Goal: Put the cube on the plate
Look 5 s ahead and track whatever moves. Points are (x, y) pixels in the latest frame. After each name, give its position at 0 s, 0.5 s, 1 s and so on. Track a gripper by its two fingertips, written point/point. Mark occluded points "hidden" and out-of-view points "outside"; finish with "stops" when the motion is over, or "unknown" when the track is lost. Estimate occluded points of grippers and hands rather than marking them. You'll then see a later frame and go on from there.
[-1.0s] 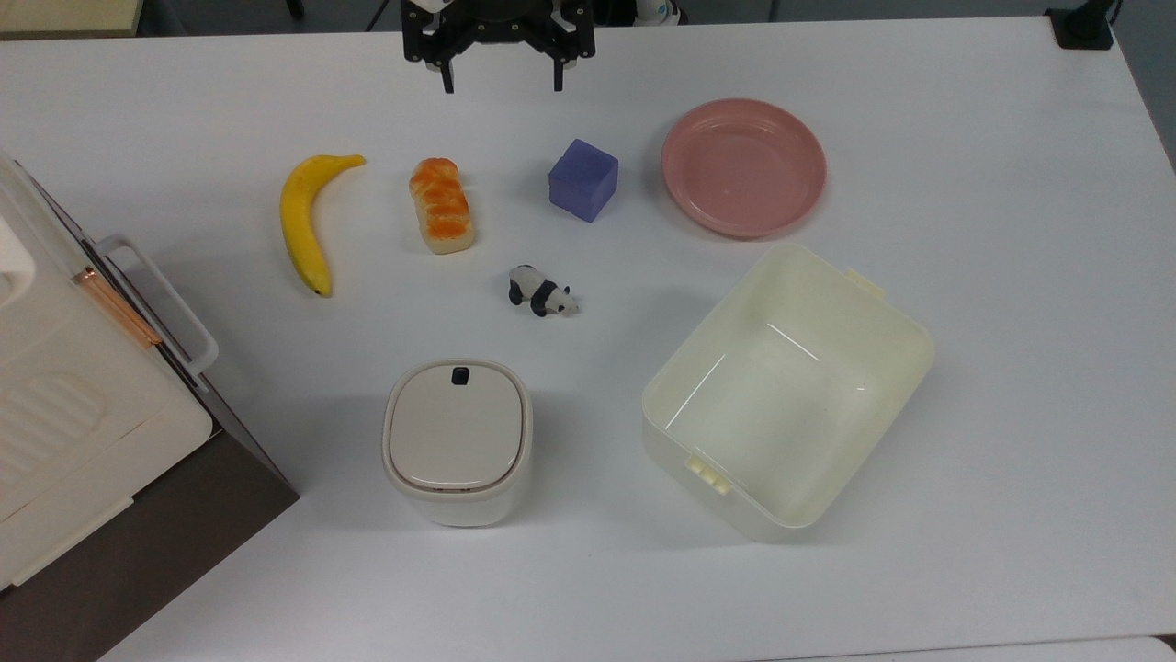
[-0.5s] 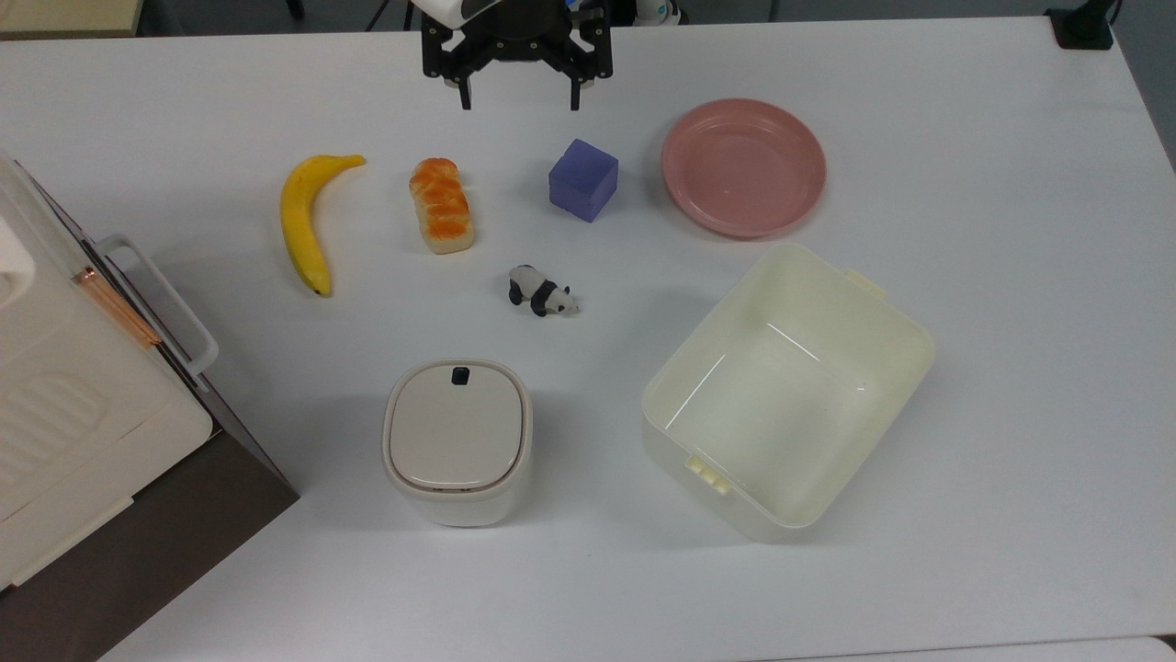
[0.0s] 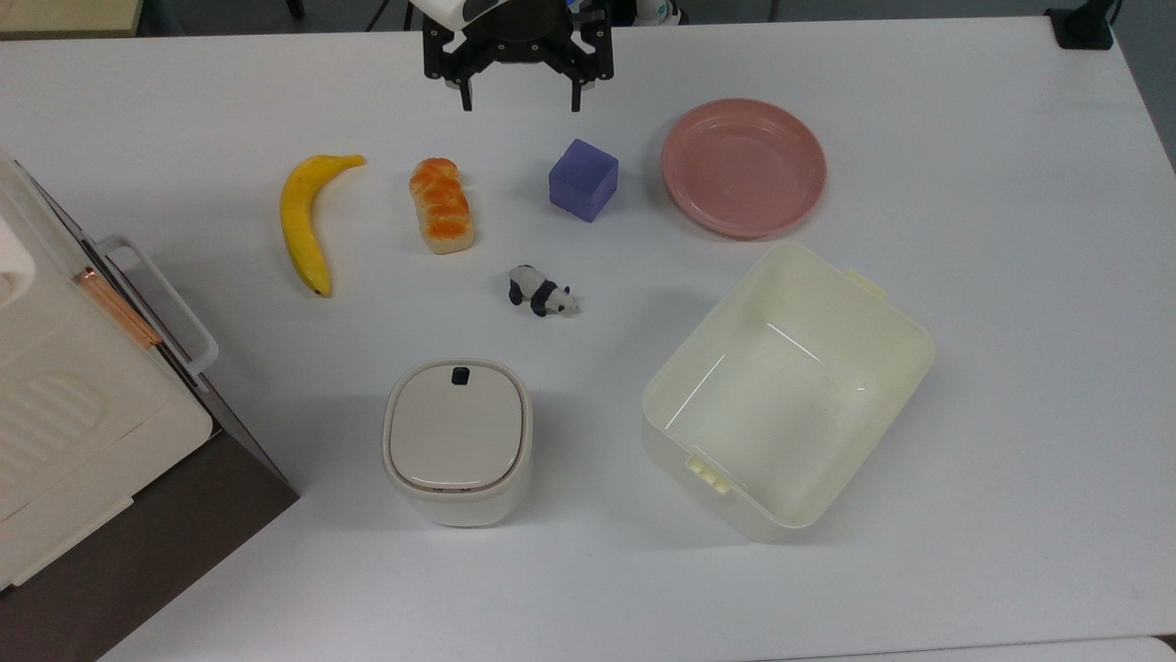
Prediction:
purple cube: (582, 180) (582, 180) (582, 180) (582, 180) (582, 180) (581, 179) (586, 162) (652, 125) (750, 129) (748, 178) (748, 178)
gripper: (473, 103)/(571, 103) (474, 103)/(571, 103) (532, 126)/(621, 117) (555, 149)/(620, 111) (569, 200)/(620, 158) (576, 201)/(617, 160) (579, 179)/(607, 151) (657, 137)/(683, 111) (742, 138)/(780, 115) (739, 144)/(797, 115) (685, 129)/(762, 115)

